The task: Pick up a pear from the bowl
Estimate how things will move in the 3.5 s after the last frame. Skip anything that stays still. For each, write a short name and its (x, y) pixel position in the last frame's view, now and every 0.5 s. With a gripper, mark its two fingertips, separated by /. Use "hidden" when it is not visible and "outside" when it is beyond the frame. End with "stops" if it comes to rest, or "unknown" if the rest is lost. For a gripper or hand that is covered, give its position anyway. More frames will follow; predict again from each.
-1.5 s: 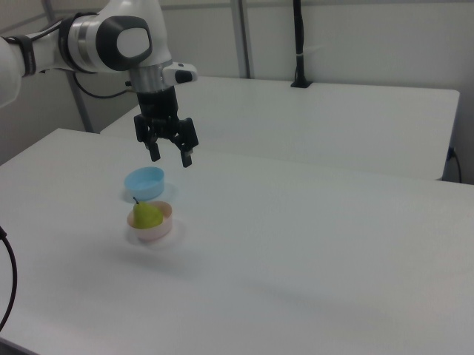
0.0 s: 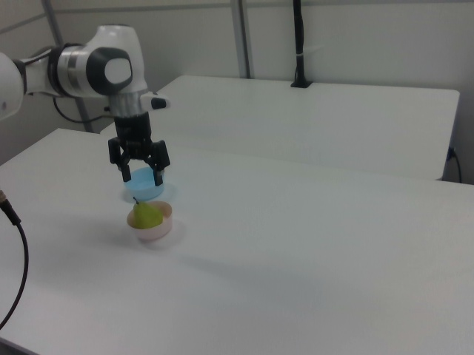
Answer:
green pear: (147, 215) (146, 216) (146, 215) (143, 197) (158, 196) (184, 205) (205, 214) (209, 223)
gripper: (159, 184)/(130, 181) (160, 210)/(132, 209) (162, 223)/(138, 221) (159, 206)/(138, 205) (167, 191)/(146, 188) (210, 201)/(187, 197) (219, 222)/(197, 218) (223, 226)/(195, 220)

